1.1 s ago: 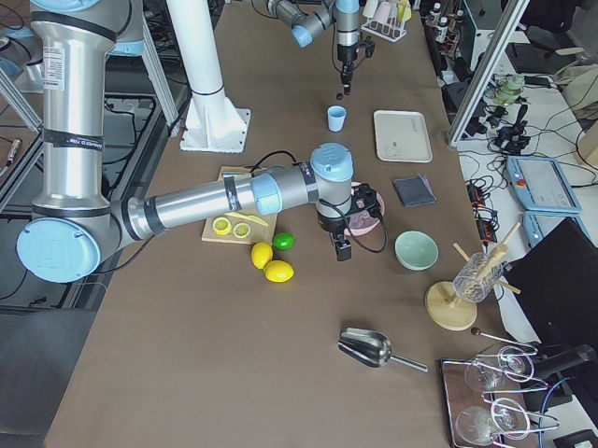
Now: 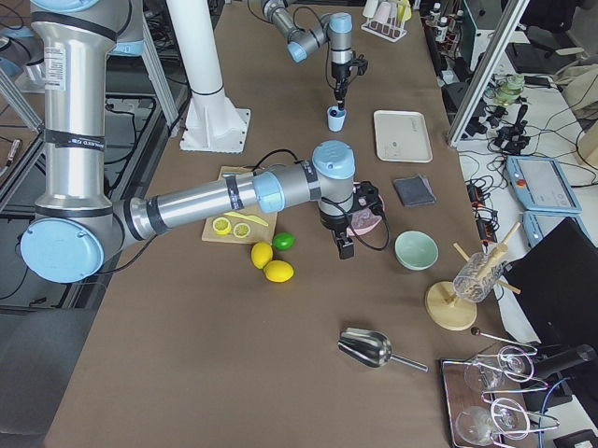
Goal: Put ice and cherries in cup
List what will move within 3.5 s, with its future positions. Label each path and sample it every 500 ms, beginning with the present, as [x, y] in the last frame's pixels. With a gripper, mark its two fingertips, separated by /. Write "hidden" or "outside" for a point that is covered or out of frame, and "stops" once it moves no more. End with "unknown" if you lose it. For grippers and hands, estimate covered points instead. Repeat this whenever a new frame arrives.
robot's left gripper: [340, 108]/[339, 109] [345, 99]/[341, 107] [360, 51]/[356, 60] [358, 1]/[353, 9] outside outside outside outside
robot's right gripper: [332, 230]/[344, 256] [332, 231]/[344, 257] [333, 231]/[345, 257] [338, 229]/[351, 255] [347, 225]/[360, 251] [346, 240]/[359, 268] [346, 249]/[357, 278] [351, 246]/[361, 276]

